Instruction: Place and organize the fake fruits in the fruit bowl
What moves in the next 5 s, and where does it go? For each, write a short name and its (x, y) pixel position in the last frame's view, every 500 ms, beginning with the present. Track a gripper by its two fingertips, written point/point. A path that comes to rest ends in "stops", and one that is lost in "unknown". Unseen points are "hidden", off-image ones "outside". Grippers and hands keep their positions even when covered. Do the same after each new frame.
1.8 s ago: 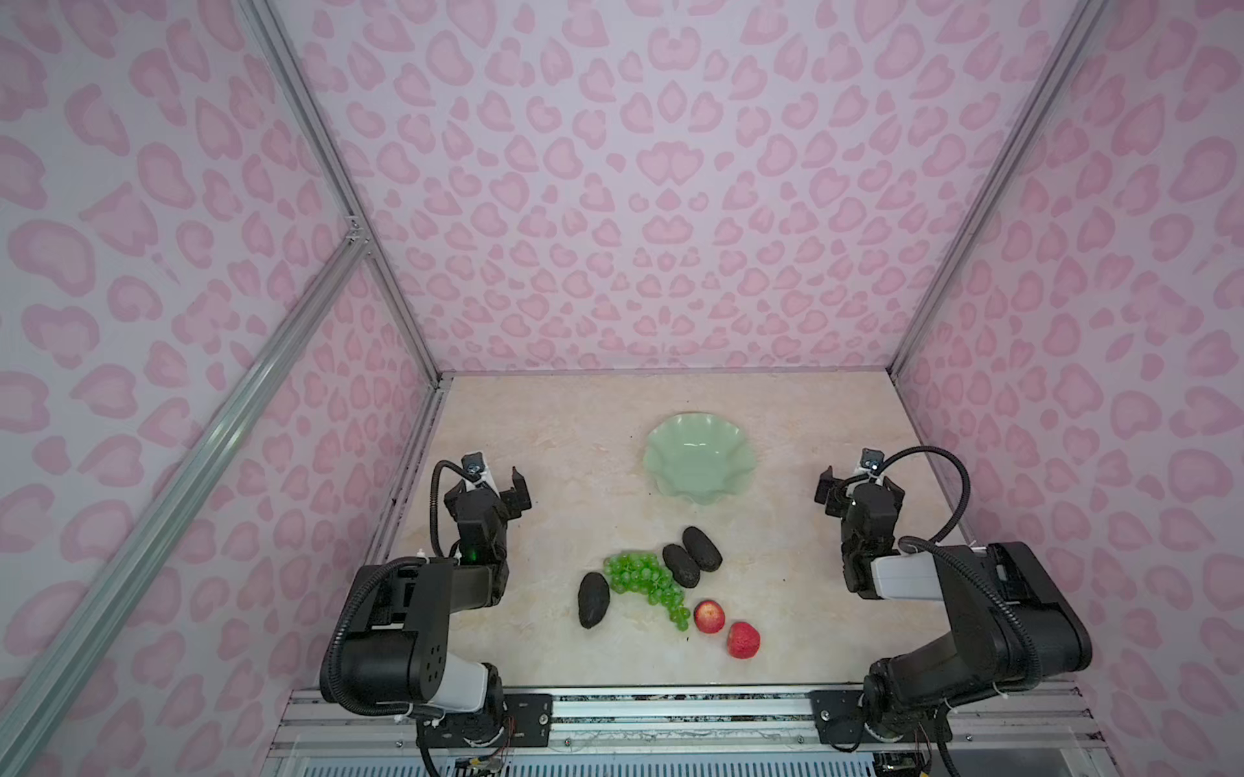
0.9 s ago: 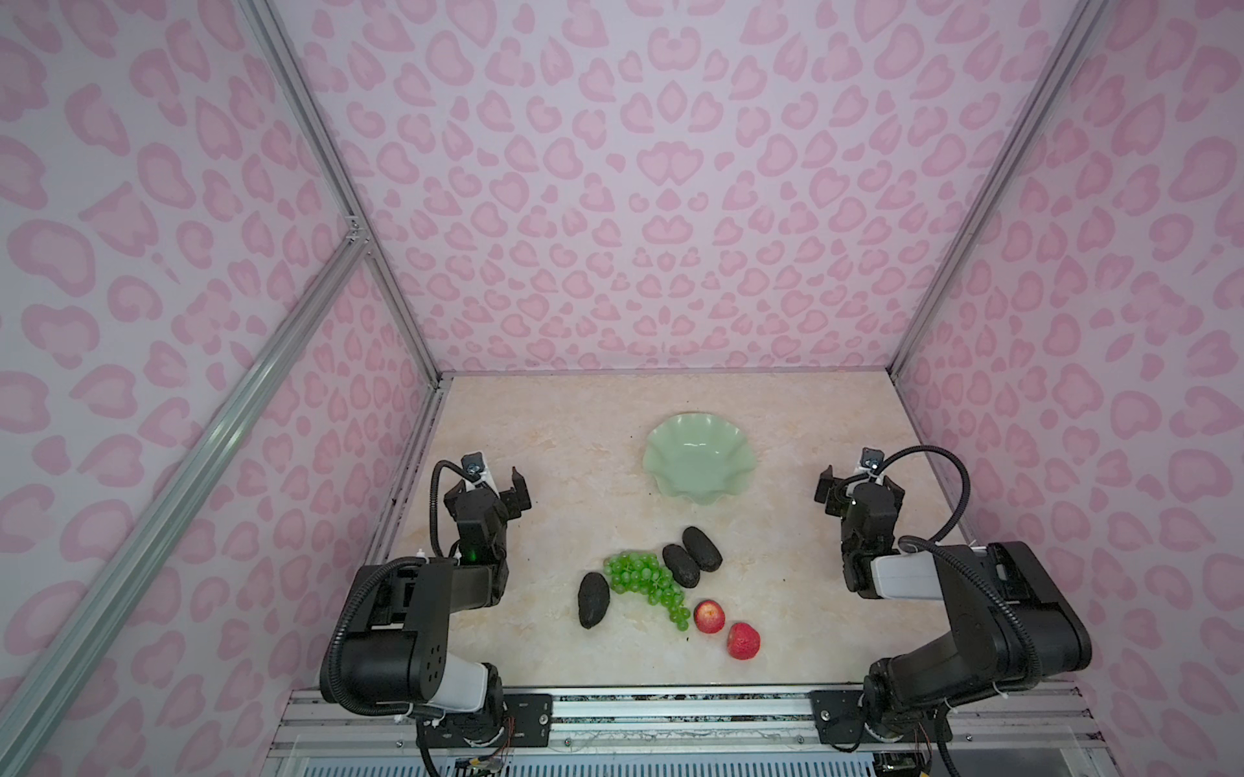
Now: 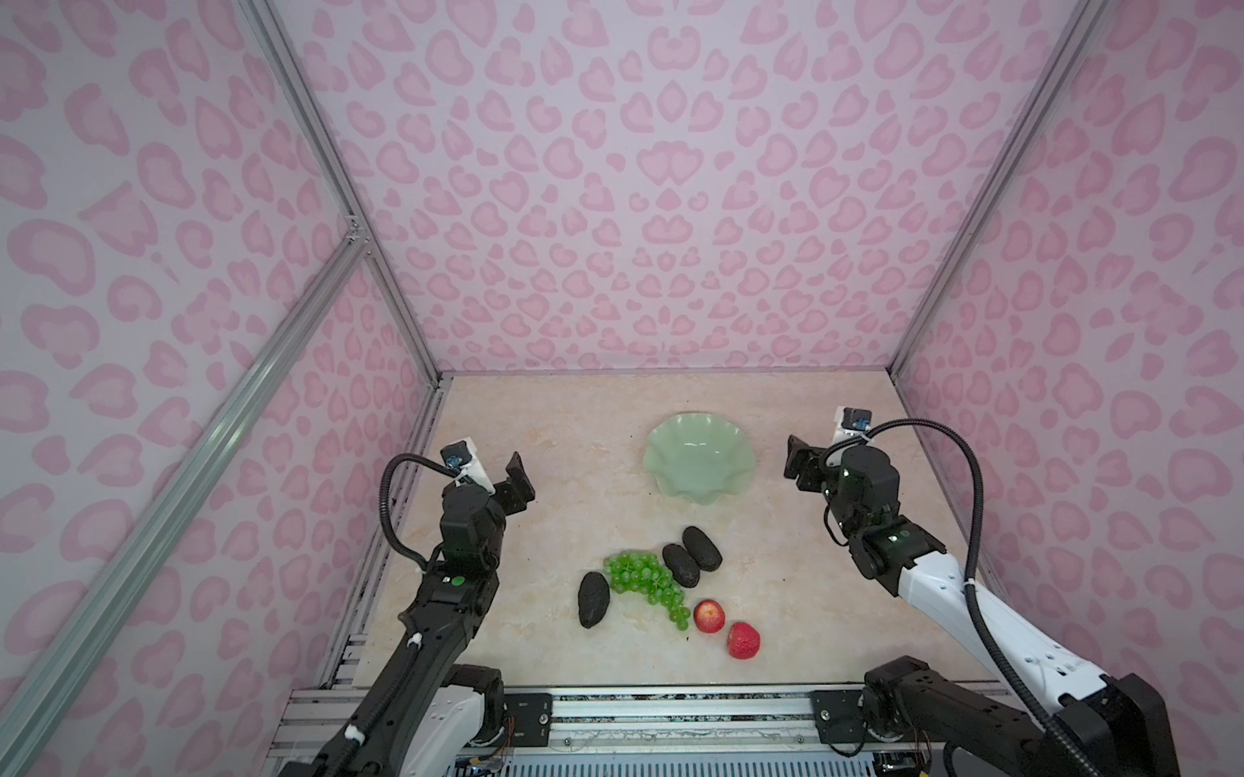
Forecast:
dark avocado: (702, 548) (702, 548) (702, 548) (714, 514) (707, 480) (694, 458) stops
dark avocado: (593, 598) (593, 598) (593, 598) (593, 598) (593, 598) (593, 598) (593, 598) (594, 585) hidden (674, 460) (674, 462)
robot's left gripper: (474, 469)/(517, 456) (521, 536)/(557, 525) (524, 561)/(560, 551) (529, 567)/(565, 557) (535, 573)/(570, 563) (551, 576)/(587, 571) (573, 584)/(609, 585) (581, 579)/(606, 579) (649, 467)/(674, 471) (677, 447)/(699, 449) (671, 452)/(702, 454)
robot's right gripper: (791, 439)/(837, 445) (706, 550)/(740, 542) (692, 555)/(718, 551) (715, 538)/(734, 534) (691, 473)/(710, 469) (685, 465)/(706, 462) (686, 433)/(723, 429) (722, 437)/(762, 436) (743, 480)/(787, 479) (754, 512)/(798, 513) (756, 528)/(799, 529)

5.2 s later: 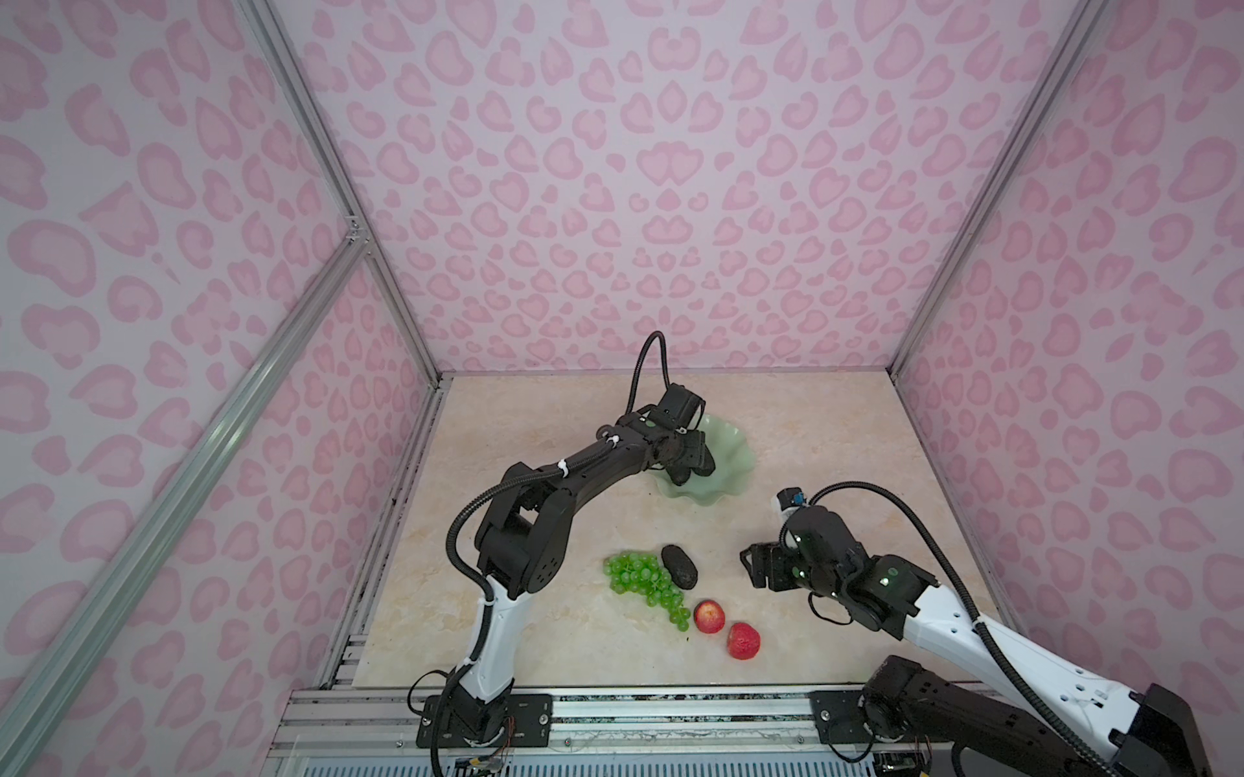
red fruit: (743, 639) (743, 636) (744, 595) (736, 510) (726, 463) stops
robot's left gripper: (671, 448)/(702, 450) (621, 393)/(660, 394) (554, 489)/(592, 484) (582, 531)/(618, 529) (611, 546)/(648, 548) (631, 553)/(668, 555) (658, 554)/(694, 556) (669, 553)/(704, 553) (690, 554)/(723, 557) (693, 565)/(715, 567) (701, 508)/(723, 513)
robot's right gripper: (741, 557)/(782, 552) (730, 635)/(766, 625) (735, 620)/(752, 616) (724, 483)/(742, 482) (719, 460)/(735, 460) (712, 456)/(739, 456) (735, 447)/(774, 448) (763, 467)/(807, 468) (767, 471)/(811, 471) (771, 470)/(816, 471) (779, 467)/(825, 470)

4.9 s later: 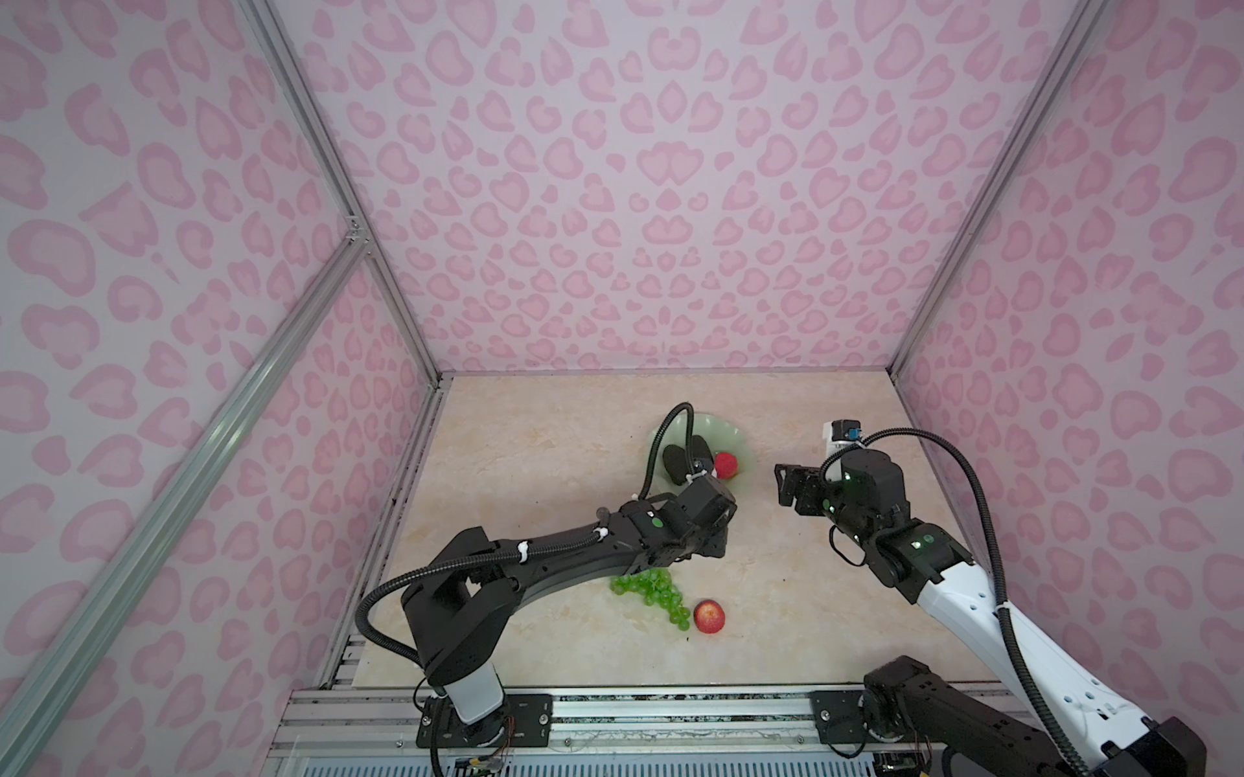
red-yellow apple: (709, 616) (709, 616) (709, 616) (709, 616) (709, 616) (709, 616) (709, 616) (711, 602) (740, 502) hidden hidden
robot's left gripper: (702, 525)/(724, 529) (702, 463)/(721, 475) (702, 460)/(717, 475) (699, 462)/(719, 484) (700, 428)/(725, 449) (617, 438)/(659, 451) (541, 510)/(586, 506) (532, 519)/(577, 512) (531, 522)/(574, 515) (524, 532)/(567, 525) (523, 536)/(565, 529)
robot's right gripper: (777, 467)/(823, 471) (780, 472)/(828, 473) (782, 476)/(828, 478) (782, 476)/(828, 479) (778, 484)/(822, 486) (725, 572)/(762, 561) (700, 617)/(734, 603) (701, 612)/(718, 605) (733, 492)/(753, 489) (725, 439)/(742, 437) (705, 429)/(725, 426)

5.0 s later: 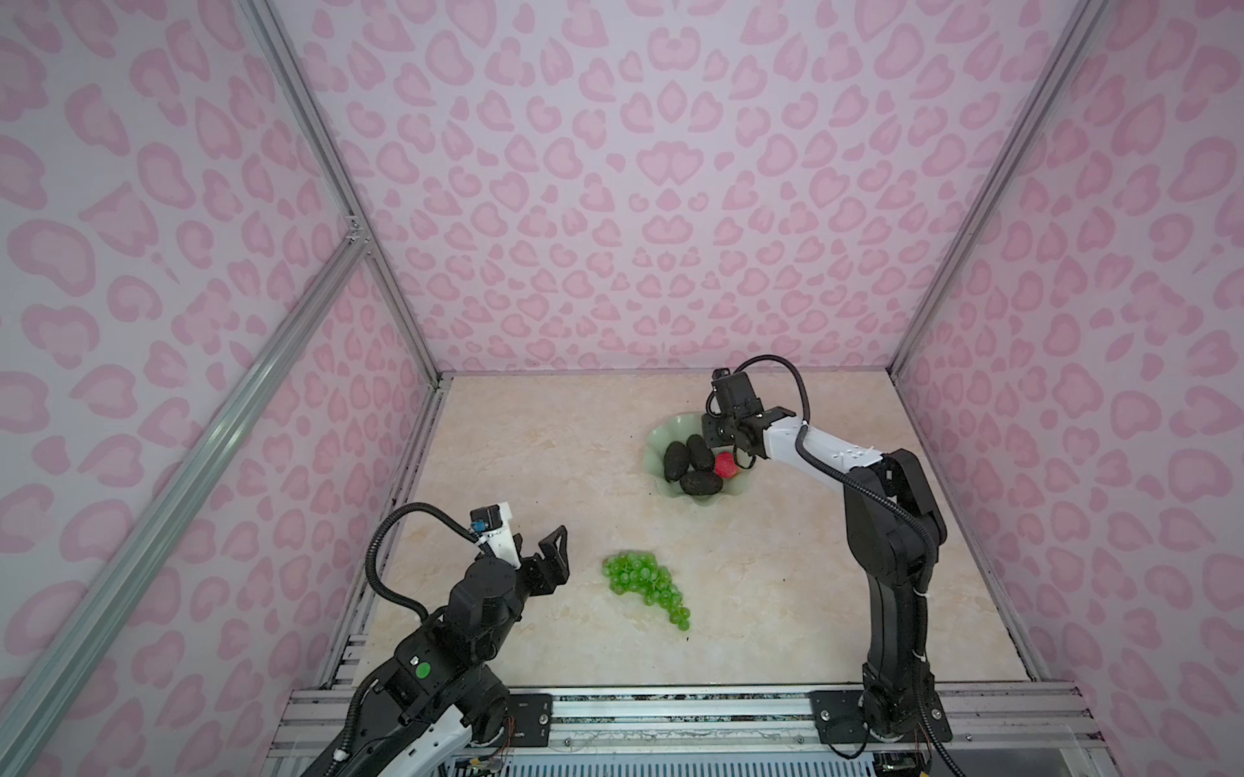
green grape bunch: (647, 585) (647, 585) (647, 585) (647, 585) (652, 577) (669, 522) (694, 465) (705, 453) stops
robot's left gripper: (522, 535)/(565, 529) (527, 536)/(569, 531) (526, 537)/(568, 532) (528, 537)/(570, 533) (527, 537)/(568, 532) (527, 537)/(568, 532) (529, 535)/(571, 532) (531, 532)/(573, 530) (531, 531)/(573, 529) (518, 517)/(570, 517) (463, 512)/(515, 502)
robot's right gripper: (706, 428)/(724, 425) (700, 436)/(733, 431) (655, 571)/(682, 543) (624, 574)/(644, 551) (627, 563)/(632, 558) (639, 499)/(642, 496) (685, 431)/(689, 429) (681, 432)/(685, 430) (669, 414)/(703, 400) (725, 435)/(768, 421) (824, 482)/(880, 490)

